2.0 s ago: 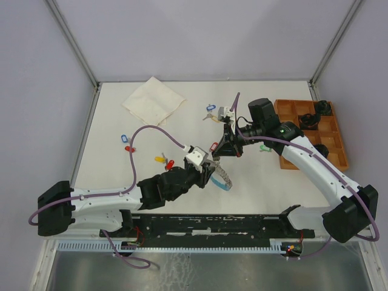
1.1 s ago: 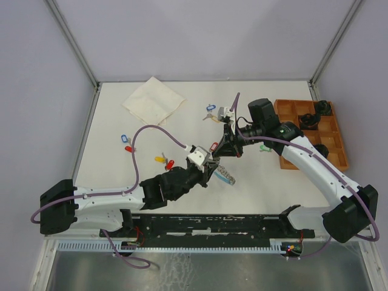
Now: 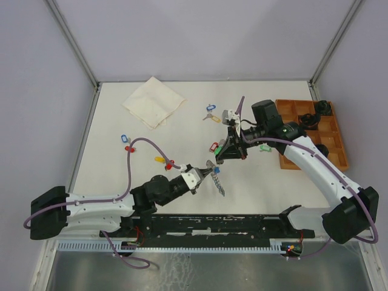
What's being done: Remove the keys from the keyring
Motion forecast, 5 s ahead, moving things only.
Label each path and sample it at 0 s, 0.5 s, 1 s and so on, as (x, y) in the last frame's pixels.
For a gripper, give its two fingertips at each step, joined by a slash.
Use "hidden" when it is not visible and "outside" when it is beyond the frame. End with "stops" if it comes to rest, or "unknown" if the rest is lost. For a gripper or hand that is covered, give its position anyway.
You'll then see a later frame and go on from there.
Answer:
large metal keyring with blue handle: (216, 179) (212, 182) (213, 184) (212, 184) (218, 186) (222, 186) (218, 184) (221, 186) (230, 187) (228, 182) (225, 182)
robot's left gripper: (212, 169)/(212, 169) (211, 172)/(211, 172) (211, 174)/(211, 174) (212, 174)/(212, 174) (214, 172)/(214, 172) (213, 171)/(215, 175) (210, 167)/(214, 175) (218, 163)/(221, 171) (221, 172)/(223, 177) (223, 174)/(224, 177) (223, 175)/(224, 178)
robot's right gripper: (217, 156)/(217, 156) (218, 161)/(218, 161) (219, 165)/(219, 165) (220, 168)/(220, 168) (222, 166)/(222, 166) stops

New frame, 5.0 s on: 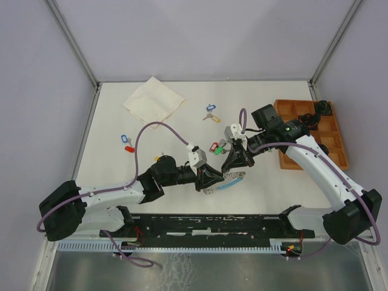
large metal keyring with blue handle: (225, 182) (224, 181) (223, 180) (221, 178) (223, 178) (224, 179) (224, 179) (222, 178) (219, 178) stops
robot's left gripper: (223, 175)/(224, 178) (224, 174)/(225, 177) (223, 174)/(225, 177) (220, 168)/(223, 173) (216, 169)/(219, 173) (219, 167)/(222, 170) (219, 167)/(222, 169) (219, 165)/(220, 166) (219, 166)/(219, 166) (217, 167)/(217, 167) (217, 169)/(217, 169)
robot's right gripper: (223, 167)/(223, 167) (223, 167)/(223, 167) (222, 166)/(222, 166) (220, 162)/(220, 162) stops

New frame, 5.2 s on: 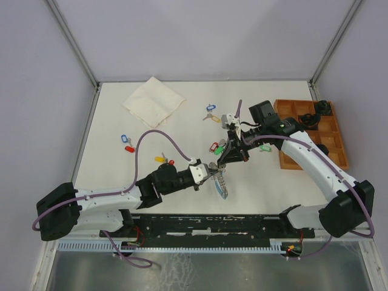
large metal keyring with blue handle: (219, 181) (219, 182) (219, 182) (218, 182) (216, 182) (216, 179) (216, 175) (216, 171) (217, 169) stops
robot's left gripper: (218, 170)/(218, 170) (217, 173)/(217, 173) (216, 174)/(216, 174) (216, 174)/(216, 174) (214, 172)/(214, 172) (212, 168)/(212, 168) (215, 164)/(215, 164) (215, 159)/(215, 159) (215, 154)/(215, 154) stops
robot's right gripper: (219, 161)/(219, 161) (219, 162)/(219, 162) (218, 161)/(218, 161) (216, 159)/(216, 159) (216, 158)/(216, 158) (216, 158)/(216, 158) (218, 156)/(218, 156) (221, 153)/(221, 153) (224, 147)/(224, 147) stops

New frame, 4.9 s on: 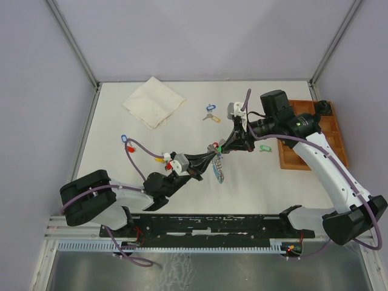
large metal keyring with blue handle: (217, 166) (225, 170) (224, 173) (230, 175) (232, 174) (228, 178) (231, 177) (230, 175) (226, 179) (223, 181) (222, 180)
robot's left gripper: (215, 152)/(215, 152) (214, 152)/(215, 153) (210, 157)/(214, 164) (218, 155)/(223, 166) (224, 163)/(227, 170) (227, 162)/(229, 166) (229, 163)/(230, 166) (230, 164)/(230, 164) (227, 167)/(227, 167) (224, 170)/(224, 170) (221, 170)/(221, 170)
robot's right gripper: (224, 147)/(224, 147) (225, 149)/(225, 149) (228, 153)/(228, 153) (228, 154)/(228, 154) (228, 154)/(228, 154) (228, 154)/(228, 154) (228, 155)/(228, 155) (228, 155)/(228, 155) (227, 157)/(227, 157) stops

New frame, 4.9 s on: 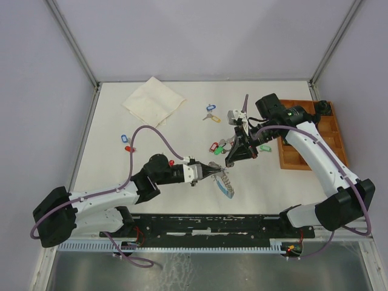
large metal keyring with blue handle: (222, 181) (223, 178) (220, 172) (216, 170) (215, 176) (217, 183) stops
robot's left gripper: (221, 170)/(221, 170) (222, 166)/(222, 166) (219, 159)/(219, 159) (217, 154)/(217, 154) (217, 154)/(217, 154) (212, 152)/(212, 152) (208, 162)/(213, 167) (199, 165)/(205, 170) (188, 164)/(195, 169) (185, 164)/(192, 169) (184, 166)/(191, 171)
robot's right gripper: (227, 160)/(227, 160) (227, 159)/(227, 159) (225, 154)/(225, 154) (224, 150)/(224, 150) (225, 151)/(225, 150) (226, 154)/(226, 154) (235, 178)/(230, 167) (239, 189)/(233, 181) (230, 183)/(225, 177) (230, 185)/(225, 180) (228, 183)/(227, 182)

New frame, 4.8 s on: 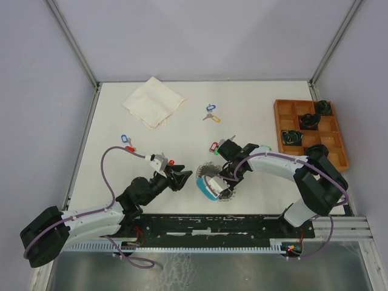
large metal keyring with blue handle: (215, 182) (213, 184) (213, 182) (213, 181) (217, 181) (217, 180) (218, 180) (219, 180) (217, 180) (213, 179) (204, 179)
robot's left gripper: (184, 166)/(191, 170) (185, 166)/(192, 172) (191, 170)/(200, 180) (201, 169)/(208, 179) (208, 166)/(214, 172) (210, 156)/(215, 157) (209, 161)/(216, 160) (215, 159)/(216, 159) (215, 158)/(215, 158) (210, 157)/(210, 157) (211, 154)/(211, 154)
robot's right gripper: (229, 184)/(227, 182) (225, 181)/(225, 181) (222, 177)/(222, 177) (219, 172)/(219, 172) (217, 167)/(217, 167) (216, 167)/(216, 167) (217, 166)/(217, 166) (216, 167)/(216, 167) (215, 168)/(215, 167) (219, 173)/(217, 165) (218, 168)/(216, 160)

